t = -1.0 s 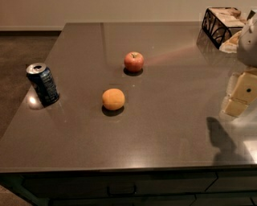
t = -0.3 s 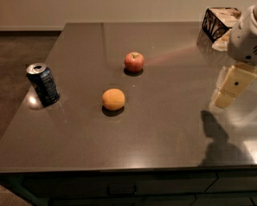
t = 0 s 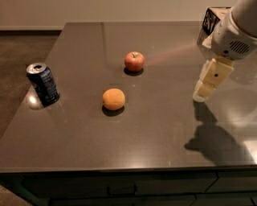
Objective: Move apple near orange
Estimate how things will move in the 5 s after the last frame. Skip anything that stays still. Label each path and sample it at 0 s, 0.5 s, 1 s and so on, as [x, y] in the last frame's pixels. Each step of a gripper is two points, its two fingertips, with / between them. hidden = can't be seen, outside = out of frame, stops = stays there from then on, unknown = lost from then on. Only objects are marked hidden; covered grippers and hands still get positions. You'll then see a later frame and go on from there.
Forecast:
red apple: [134, 62] [134, 62] [134, 62] [134, 62] [134, 62] [134, 62] [134, 62] [136, 63] [141, 66] [142, 77] [140, 85]
robot gripper: [197, 100]/[197, 91] [175, 87]/[176, 78] [154, 78]/[156, 70] [138, 76]/[141, 66] [132, 76]/[135, 64] [129, 75]/[132, 62] [130, 72]/[132, 61] [133, 72]/[134, 62] [140, 77]/[139, 66] [142, 89]/[140, 76] [141, 97]/[138, 82]

